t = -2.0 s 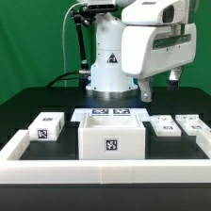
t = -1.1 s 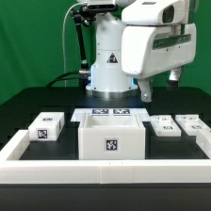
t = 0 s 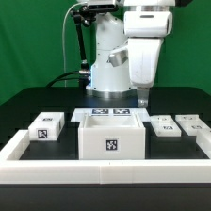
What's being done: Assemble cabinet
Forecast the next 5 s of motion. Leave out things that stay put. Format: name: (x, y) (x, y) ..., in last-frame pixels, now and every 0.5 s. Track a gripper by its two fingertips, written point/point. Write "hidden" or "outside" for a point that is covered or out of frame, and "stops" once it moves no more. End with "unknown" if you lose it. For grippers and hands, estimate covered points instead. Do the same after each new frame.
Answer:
white cabinet body: (112, 137) (112, 137) (112, 137) (112, 137) (112, 137) (112, 137) (112, 137) (112, 137) (115, 138) (122, 139) (146, 142)
gripper: (143, 105)/(147, 94) (140, 110)/(136, 97) (137, 110)/(132, 97) (124, 112)/(120, 99) (122, 118)/(118, 105) (123, 125)/(119, 110) (124, 127)/(121, 114) (122, 122)/(121, 119) (122, 121)/(122, 120) (125, 120)/(125, 120) (149, 124)/(148, 123)

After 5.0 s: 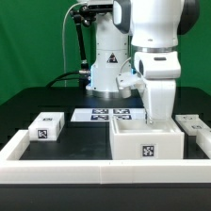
white cabinet body: (146, 142) (164, 145) (178, 148) stops
gripper: (149, 124)/(148, 123) (170, 126)/(169, 126) (181, 130)/(181, 129) (182, 132)/(178, 127) (185, 137)/(174, 123) (184, 131)/(173, 116) (187, 109)/(178, 99) (194, 105)/(187, 95) (194, 109)/(187, 99) (200, 115)/(192, 104) (201, 123)/(193, 111)

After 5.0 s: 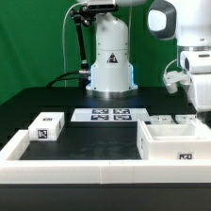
white cabinet door: (194, 125) (194, 125) (194, 126) (196, 124) (192, 118) (181, 112) (176, 111) (177, 111) (177, 112) (178, 114) (178, 115)
gripper: (201, 123)/(193, 111) (197, 126)/(190, 113) (192, 122)/(190, 119) (191, 121)/(191, 120) (187, 108)/(187, 107) (173, 103)/(173, 102) (173, 105)/(172, 104) (173, 106)/(173, 105) (173, 106)/(173, 105) (176, 109)/(176, 108) (175, 111)/(175, 110)

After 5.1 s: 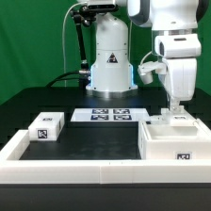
white cabinet door: (178, 116) (180, 117) (182, 120) (186, 125) (191, 131) (192, 131) stops
gripper: (174, 111)/(173, 110) (175, 112)/(175, 111) (176, 113)/(176, 112) (182, 119)/(181, 118) (185, 124)/(185, 123) (188, 126)/(187, 125) (190, 129)/(185, 123) (192, 132)/(183, 120) (190, 123)/(181, 112) (181, 104)/(174, 96) (181, 105)/(174, 97)

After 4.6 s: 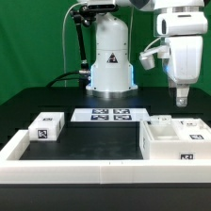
white cabinet door: (166, 126) (166, 126) (166, 126) (166, 126) (166, 126) (166, 126) (166, 126) (166, 127) (165, 120) (163, 112) (158, 108)
gripper: (181, 104)/(174, 96) (181, 105)/(174, 98) (176, 107)/(170, 99) (175, 109)/(169, 101) (168, 117)/(163, 108) (169, 123)/(164, 112) (169, 125)/(165, 115) (167, 121)/(166, 119) (166, 121)/(166, 120) (165, 106)/(165, 105) (157, 101)/(157, 101)

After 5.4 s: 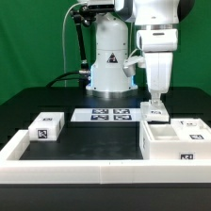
white cabinet door: (155, 111) (154, 113) (154, 115) (155, 115) (155, 116) (155, 119) (155, 122) (157, 127) (161, 131) (163, 132) (163, 132)
gripper: (155, 104)/(155, 104) (155, 108)/(155, 107) (155, 108)/(155, 107) (155, 109)/(155, 108) (155, 109)/(154, 108) (154, 113)/(154, 112) (153, 114)/(153, 113) (156, 118)/(156, 117) (162, 124)/(162, 123) (164, 126)/(163, 124) (167, 132)/(159, 119)

